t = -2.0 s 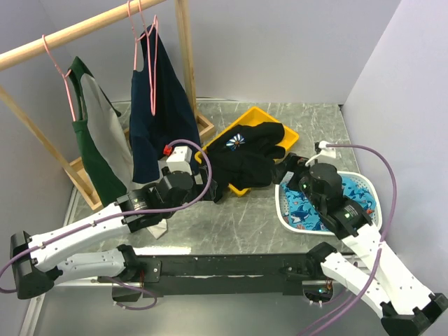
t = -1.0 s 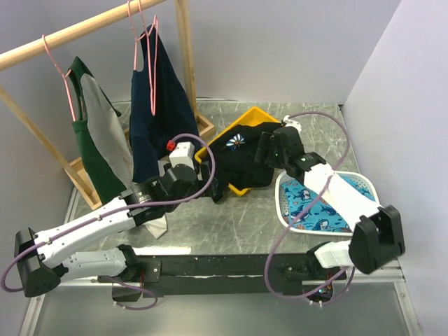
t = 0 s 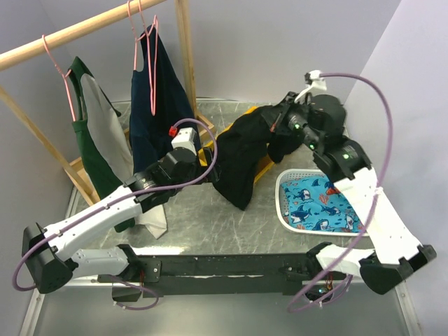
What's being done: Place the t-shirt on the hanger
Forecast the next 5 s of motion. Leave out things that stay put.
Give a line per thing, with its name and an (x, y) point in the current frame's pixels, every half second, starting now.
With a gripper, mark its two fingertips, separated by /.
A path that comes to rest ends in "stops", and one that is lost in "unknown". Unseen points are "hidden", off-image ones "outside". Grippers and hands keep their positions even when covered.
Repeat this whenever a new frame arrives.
black t-shirt with daisy print: (249, 148) (250, 149) (233, 151) (245, 157) (244, 175) (229, 196) (224, 203) (223, 202) (220, 203) stops
robot's left gripper: (196, 170)/(220, 169) (189, 164)/(206, 163) (187, 168)/(202, 172) (183, 175)/(203, 180) (187, 176)/(202, 180) (209, 194)/(224, 200) (246, 215)/(261, 225) (248, 214)/(248, 214) (198, 172)/(198, 172) (196, 177)/(197, 177) (196, 176)/(196, 176)
robot's right gripper: (263, 112)/(263, 112) (259, 105)/(259, 105) (215, 118)/(215, 118) (258, 101)/(258, 101) (215, 98)/(215, 98) (224, 126)/(245, 129) (283, 149)/(304, 155) (285, 161)/(305, 168) (264, 180)/(282, 184) (227, 224)/(247, 221) (230, 224)/(231, 224)

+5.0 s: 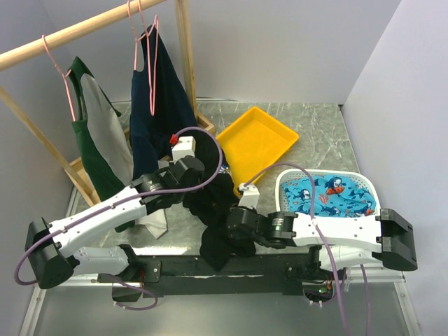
black t-shirt with daisy print: (218, 203) (231, 155) (233, 153) (233, 185) (231, 189) stops
pink wire hanger: (150, 57) (150, 57) (150, 57) (150, 57) (150, 57) (150, 57) (152, 58) (154, 54) (155, 48) (161, 72) (189, 127)
robot's left gripper: (196, 177)/(196, 177) (188, 115)/(188, 114) (183, 94)/(184, 94) (196, 192)/(200, 192) (195, 150)/(208, 151) (152, 87)/(171, 80) (147, 84)/(161, 80) (156, 79)/(157, 79) (156, 69)/(156, 69) (159, 95)/(160, 95) (172, 163)/(172, 164)
robot's right gripper: (228, 225)/(233, 224) (275, 123)/(275, 123) (276, 71)/(276, 71) (252, 180)/(252, 180) (249, 149)/(249, 149) (247, 147)/(247, 147) (245, 148)/(245, 148) (244, 149)/(244, 149) (244, 146)/(244, 146) (246, 146)/(246, 146) (245, 153)/(245, 153)

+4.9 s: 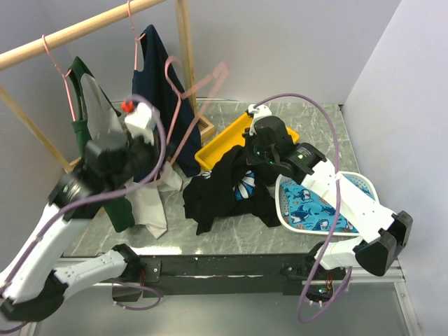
black t-shirt with daisy print: (231, 189) (231, 189) (231, 189) (231, 190) (231, 190) (230, 186) (227, 180) (225, 174) (223, 168) (222, 165) (225, 164)
pink wire hanger: (189, 114) (189, 164) (191, 188) (193, 186) (195, 182) (198, 176) (197, 165) (197, 157) (195, 151) (195, 145) (200, 140)
robot's left gripper: (172, 146)/(173, 146) (162, 202)/(162, 202) (166, 215)/(166, 216) (167, 207)/(167, 207) (171, 208)/(172, 208) (179, 199)/(179, 199) (193, 192)/(193, 192) (191, 180)/(191, 180) (192, 176)/(192, 176) (197, 167)/(197, 167) (200, 160)/(201, 160)
robot's right gripper: (245, 151)/(245, 151) (250, 151)/(250, 151) (251, 152)/(251, 152) (256, 156)/(256, 156) (254, 150)/(254, 150) (224, 143)/(224, 143) (206, 154)/(211, 152) (229, 176)/(244, 174) (218, 186)/(225, 186) (211, 201)/(211, 201) (203, 203)/(203, 203)

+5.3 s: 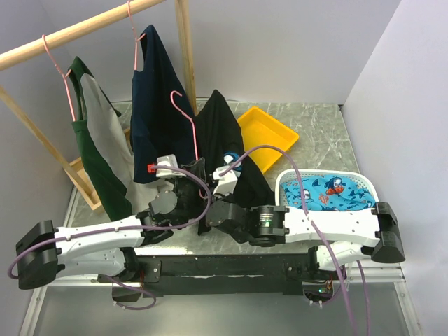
black t-shirt with daisy print: (225, 164) (225, 164) (227, 168) (229, 178) (228, 189) (226, 196) (225, 197) (224, 197) stops
pink wire hanger: (202, 139) (204, 139) (212, 142) (218, 151) (222, 160) (227, 166) (228, 167) (225, 164) (220, 163) (216, 163) (217, 160)
robot's left gripper: (201, 157)/(202, 157) (203, 159)/(203, 159) (208, 165)/(208, 165) (211, 180)/(212, 180) (208, 185)/(208, 185) (207, 191)/(207, 191) (208, 190)/(208, 190) (213, 179)/(220, 182) (220, 170)/(221, 170) (213, 171)/(213, 171) (213, 169)/(213, 170)
robot's right gripper: (203, 204)/(203, 204) (205, 200)/(205, 200) (213, 185)/(213, 185) (218, 177)/(218, 177) (229, 168)/(230, 168) (228, 141)/(242, 137) (221, 130)/(225, 129) (216, 134)/(216, 134) (217, 137)/(217, 137) (221, 159)/(235, 153) (220, 176)/(229, 172)

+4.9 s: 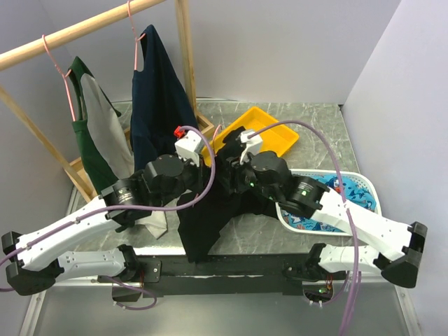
black t-shirt with daisy print: (221, 196) (221, 190) (219, 194) (213, 184) (205, 167) (207, 206) (211, 208) (213, 208) stops
pink wire hanger: (216, 161) (223, 152) (221, 144) (217, 134) (195, 109) (221, 155) (228, 161) (230, 159) (229, 154) stops
robot's left gripper: (213, 170)/(213, 170) (218, 171)/(219, 171) (213, 162)/(213, 162) (207, 146)/(208, 146) (172, 117)/(172, 117) (216, 171)/(216, 171) (221, 166)/(222, 166) (226, 168)/(226, 168) (209, 166)/(226, 174) (197, 198)/(214, 206) (202, 201)/(217, 207)
robot's right gripper: (218, 176)/(230, 171) (249, 124)/(249, 124) (234, 142)/(241, 140) (246, 126)/(263, 121) (250, 121)/(267, 116) (239, 139)/(249, 132) (224, 127)/(233, 130) (223, 124)/(224, 124) (219, 126)/(219, 126) stops

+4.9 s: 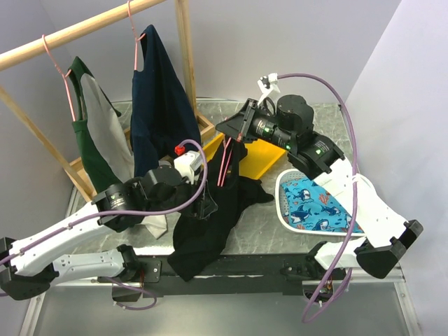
black t-shirt with daisy print: (216, 209) (216, 209) (216, 207) (216, 207) (214, 203) (210, 168) (207, 148) (208, 148) (201, 142) (201, 151) (194, 177)
pink wire hanger: (228, 152) (226, 149) (225, 146) (225, 146) (221, 144) (200, 108) (192, 82) (200, 85) (186, 78) (184, 91) (178, 117)
robot's left gripper: (202, 201)/(217, 207) (202, 204)/(217, 209) (198, 196)/(214, 201) (204, 197)/(212, 199) (204, 194)/(205, 195) (190, 171)/(190, 171) (178, 153)/(179, 154) (183, 154)/(184, 155) (179, 149)/(180, 150) (172, 155)/(173, 155) (168, 177)/(169, 177)
robot's right gripper: (218, 126)/(218, 126) (217, 123)/(217, 123) (216, 119)/(216, 119) (216, 119)/(216, 119) (208, 115)/(224, 118) (250, 145)/(269, 140) (237, 168)/(255, 161) (224, 181)/(240, 173) (218, 187)/(218, 187) (211, 172)/(211, 172) (208, 221)/(222, 214)

